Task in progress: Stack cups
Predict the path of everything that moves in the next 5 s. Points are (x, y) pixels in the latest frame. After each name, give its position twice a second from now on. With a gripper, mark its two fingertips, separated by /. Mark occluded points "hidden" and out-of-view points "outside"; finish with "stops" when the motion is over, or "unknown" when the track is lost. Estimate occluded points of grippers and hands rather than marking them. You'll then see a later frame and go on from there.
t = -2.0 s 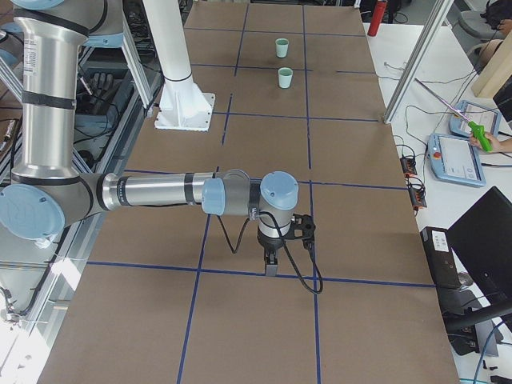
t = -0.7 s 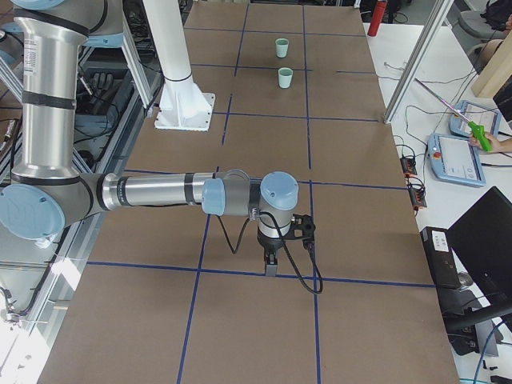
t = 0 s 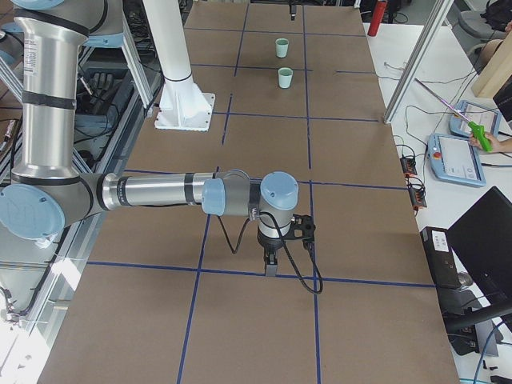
mint green cup: (282, 48) (282, 48) (282, 48) (282, 48) (282, 46) (286, 41) (292, 35) (293, 37) (291, 47) (288, 58) (286, 69)
right gripper: (293, 21)/(293, 18) (287, 34)/(287, 31) (285, 41)/(285, 38) (283, 44)/(283, 42) (282, 43)/(282, 40) (286, 37)/(286, 34) (290, 29)/(291, 27) (292, 31)/(293, 29) (290, 42)/(290, 40) (287, 54)/(288, 51) (287, 60)/(287, 56)

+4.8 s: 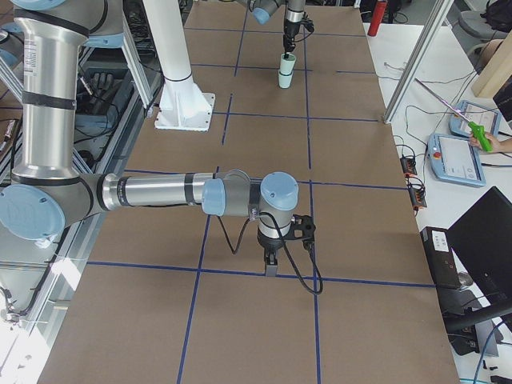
mint green cup: (287, 64) (286, 74) stops

